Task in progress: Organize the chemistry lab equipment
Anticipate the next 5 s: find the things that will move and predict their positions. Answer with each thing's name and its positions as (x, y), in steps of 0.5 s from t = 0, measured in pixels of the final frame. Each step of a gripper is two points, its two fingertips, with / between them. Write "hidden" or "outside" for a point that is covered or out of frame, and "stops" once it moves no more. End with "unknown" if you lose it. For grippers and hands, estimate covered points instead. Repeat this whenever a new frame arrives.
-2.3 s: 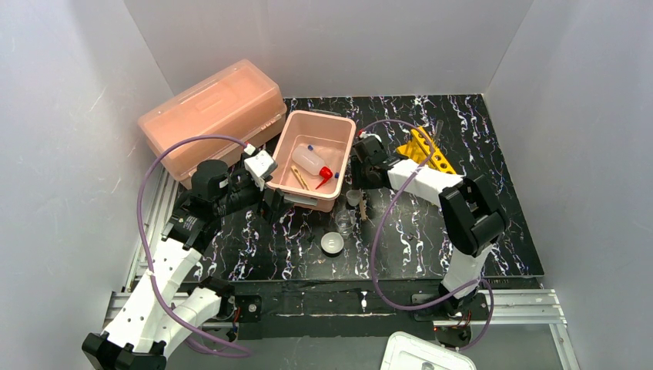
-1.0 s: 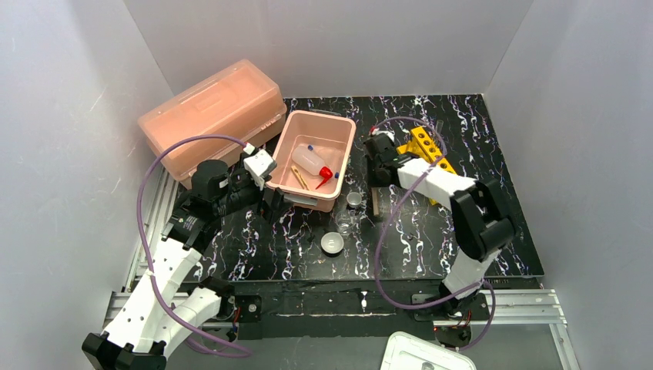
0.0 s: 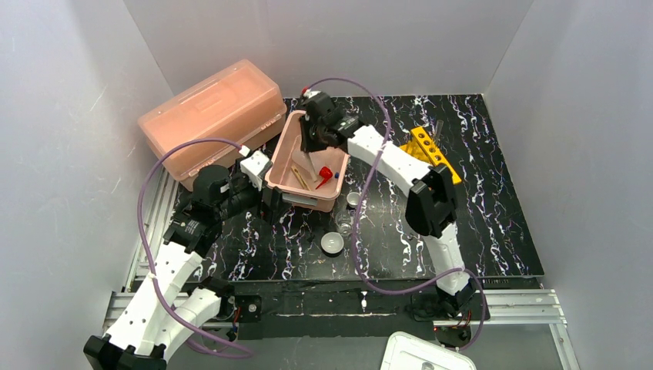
tan test tube brush: (309, 164) (305, 178) stops
small white crucible: (354, 198) (354, 198) (354, 198) (354, 198) (354, 198) (354, 199) (358, 194) (363, 188) (344, 171) (316, 151) (305, 165)
robot's left gripper: (269, 182)/(291, 203) (268, 181)/(290, 202) (266, 186)/(289, 207) (259, 194)/(282, 215) (261, 192)/(284, 210) (265, 169)/(290, 185) (258, 158)/(285, 168) (261, 165)/(285, 177) (268, 167)/(287, 178) (270, 170)/(282, 179) (271, 174)/(280, 183)
robot's right gripper: (302, 148)/(306, 147) (294, 163)/(308, 160) (347, 170)/(363, 167) (364, 203)/(378, 203) (356, 203)/(367, 204) (356, 200)/(366, 201) (360, 199)/(362, 200) (365, 192)/(368, 192) (363, 143)/(366, 143) (318, 139)/(320, 139) (311, 159)/(313, 158)

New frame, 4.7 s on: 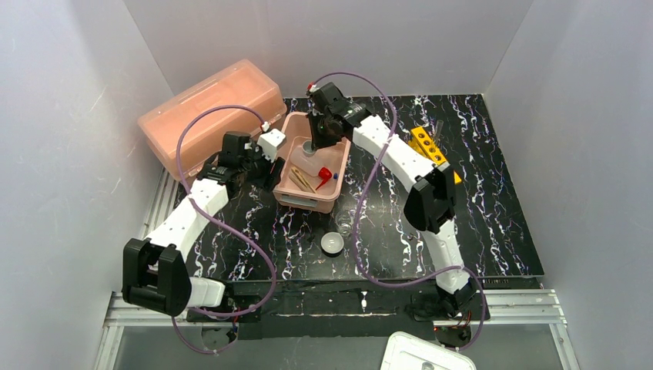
open pink bin: (312, 163) (310, 166) (309, 166) (309, 166) (309, 166) (309, 166) (308, 166) (318, 176) stops
wash bottle with red cap: (310, 164) (310, 166) (310, 165) (308, 166) (308, 167) (308, 167) (307, 167) (325, 177) (330, 180) stops
wooden test tube clamp: (299, 179) (298, 184) (297, 186) (295, 187) (295, 187) (295, 187) (294, 187) (304, 196) stops
tan test tube brush: (304, 179) (304, 185) (302, 183) (301, 185) (301, 185) (301, 185) (300, 185) (311, 192) stops
small white crucible: (308, 148) (303, 179) (316, 193) (315, 194) (314, 194) (314, 194) (314, 194) (318, 209) stops
clear glass flask: (345, 221) (345, 221) (345, 221) (345, 221) (345, 221) (345, 219) (353, 213) (359, 167) (333, 165) (319, 173) (318, 184)
robot's left gripper: (270, 171)/(280, 179) (271, 177)/(280, 185) (270, 178)/(280, 188) (269, 179)/(280, 188) (270, 180)/(279, 188) (266, 176)/(282, 190) (271, 176)/(284, 188) (285, 173)/(290, 178) (286, 163)/(302, 179) (281, 144)/(299, 163) (269, 152)/(288, 173)
robot's right gripper: (313, 147)/(315, 147) (304, 164)/(314, 162) (326, 160)/(341, 156) (357, 218)/(371, 216) (349, 211)/(361, 210) (351, 220)/(358, 219) (365, 217)/(367, 217) (377, 170)/(379, 170) (343, 164)/(345, 163) (324, 162)/(326, 162) (317, 175)/(330, 173)

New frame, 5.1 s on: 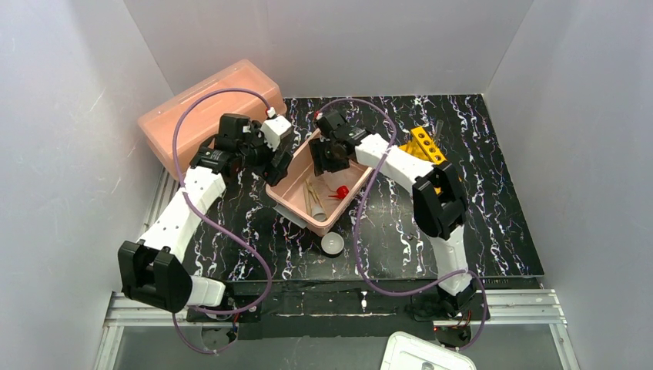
clear glass flask: (319, 187) (321, 191) (322, 193) (322, 193) (322, 193) (322, 193) (322, 193) (322, 193) (323, 193) (325, 197) (326, 200)
white evaporating dish: (332, 242) (332, 242) (332, 242) (332, 242) (332, 242) (334, 245) (348, 232) (323, 177) (307, 176) (308, 190) (307, 195)
robot's left gripper: (268, 152)/(287, 173) (259, 153)/(279, 174) (253, 164)/(274, 185) (250, 170)/(272, 191) (249, 170)/(271, 191) (245, 162)/(269, 181) (241, 125)/(269, 140) (243, 141)/(271, 154) (227, 117)/(259, 131) (235, 125)/(265, 140) (242, 156)/(269, 168)
robot's right gripper: (316, 173)/(332, 170) (334, 181)/(351, 175) (345, 242)/(359, 238) (335, 237)/(346, 235) (337, 241)/(347, 240) (343, 244)/(343, 243) (360, 231)/(361, 230) (334, 172)/(335, 172) (317, 173)/(317, 172) (310, 184)/(322, 181) (331, 157)/(360, 152)

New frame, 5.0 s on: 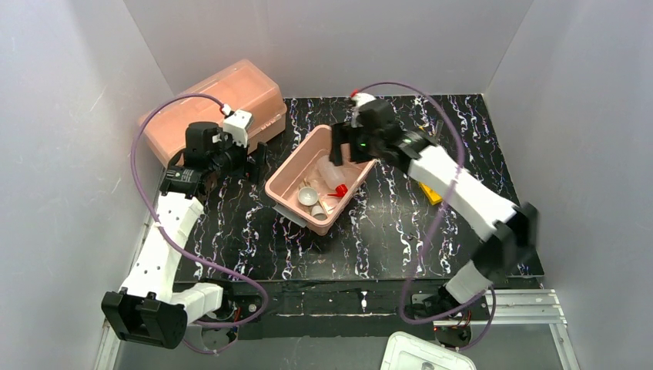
open pink bin: (320, 178) (320, 178) (316, 176) (297, 172) (277, 167) (273, 167) (273, 167) (275, 167) (279, 168) (284, 169) (288, 177)
clear glass flask: (326, 200) (326, 200) (322, 194) hidden hidden hidden hidden hidden hidden hidden (297, 199)
robot's left gripper: (242, 156)/(269, 168) (240, 177)/(267, 186) (242, 167)/(269, 175) (235, 165)/(261, 168) (229, 188)/(255, 189) (230, 185)/(255, 188) (230, 185)/(256, 188) (231, 185)/(257, 189) (237, 173)/(262, 180) (244, 156)/(268, 166) (259, 156)/(280, 168)
robot's right gripper: (330, 157)/(358, 152) (429, 172)/(460, 182) (452, 192)/(482, 204) (449, 182)/(477, 194) (443, 175)/(471, 186) (439, 174)/(467, 183) (440, 174)/(468, 183) (440, 175)/(468, 183) (445, 152)/(475, 161) (419, 159)/(450, 163) (370, 154)/(400, 150)

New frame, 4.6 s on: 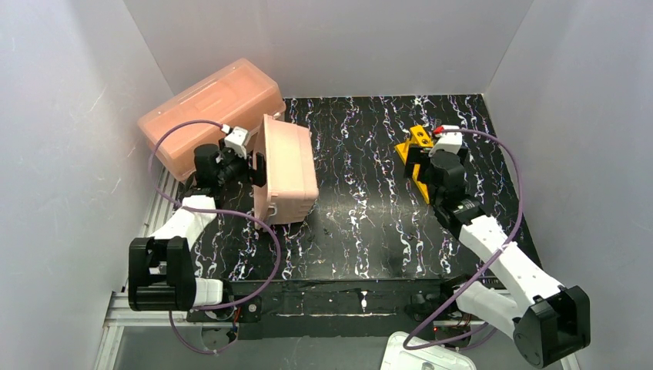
open pink bin: (285, 170) (289, 179) (290, 181) (290, 180) (290, 180) (294, 171) (294, 171) (311, 176) (318, 174) (323, 174) (323, 174)
wash bottle with red cap: hidden hidden hidden hidden hidden (293, 163) (290, 173) (297, 178) (303, 176) stops
wooden test tube clamp: hidden hidden hidden hidden hidden (302, 182) (293, 191) (298, 196) (304, 193) stops
tan test tube brush: hidden hidden hidden hidden hidden (309, 182) (300, 191) (308, 199) (315, 196) stops
small white crucible: hidden hidden hidden hidden hidden (309, 193) (307, 204) (309, 211) (317, 208) stops
white evaporating dish: hidden hidden hidden hidden hidden (306, 191) (301, 202) (303, 207) (311, 205) stops
robot's left gripper: (251, 157)/(273, 168) (261, 154)/(282, 167) (264, 150)/(286, 163) (263, 147)/(285, 161) (265, 145)/(287, 158) (265, 143)/(287, 156) (265, 144)/(287, 157) (260, 146)/(282, 157) (242, 141)/(265, 147) (242, 172)/(265, 177) (232, 174)/(257, 177)
robot's right gripper: (412, 157)/(444, 160) (354, 152)/(383, 146) (299, 151)/(324, 134) (298, 169)/(318, 145) (293, 177)/(308, 155) (312, 156)/(318, 151) (325, 161)/(330, 158) (345, 178)/(352, 174) (359, 176)/(367, 174) (372, 150)/(402, 151) (455, 167)/(482, 182)

